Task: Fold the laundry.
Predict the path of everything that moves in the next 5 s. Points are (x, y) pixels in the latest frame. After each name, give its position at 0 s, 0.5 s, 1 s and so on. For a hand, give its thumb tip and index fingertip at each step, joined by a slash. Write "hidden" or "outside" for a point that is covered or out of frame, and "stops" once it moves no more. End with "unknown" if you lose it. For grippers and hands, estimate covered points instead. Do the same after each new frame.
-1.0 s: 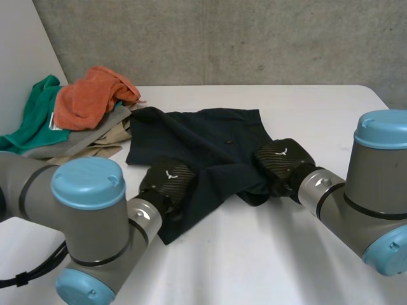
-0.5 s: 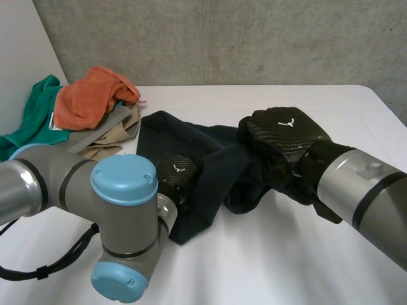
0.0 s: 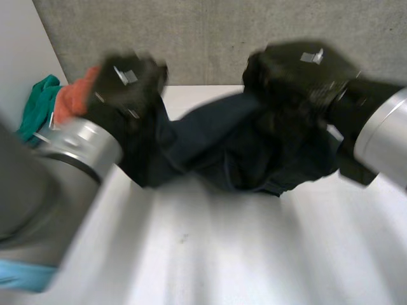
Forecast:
dark navy shorts: (229, 145) (175, 121) (190, 151) (201, 175) (197, 168) (200, 151) (212, 128) (232, 114) (239, 122) (238, 131) (236, 125)
left robot hand: (153, 114)/(162, 86) (86, 22)/(95, 3) (117, 145)/(132, 120) (138, 230)/(155, 203) (123, 190)/(131, 170) (111, 156)/(123, 135) (112, 108)/(123, 80) (139, 117)/(144, 65) (171, 165)/(179, 117) (135, 176)/(140, 135) (118, 147)/(126, 127)
right robot hand: (264, 114)/(248, 89) (280, 25)/(267, 6) (265, 160)/(248, 134) (250, 260)/(231, 229) (242, 220)/(226, 195) (259, 158)/(246, 141) (277, 86)/(266, 76) (263, 63)/(251, 52) (255, 56)/(242, 45) (258, 69)/(243, 58) (281, 64)/(266, 54)

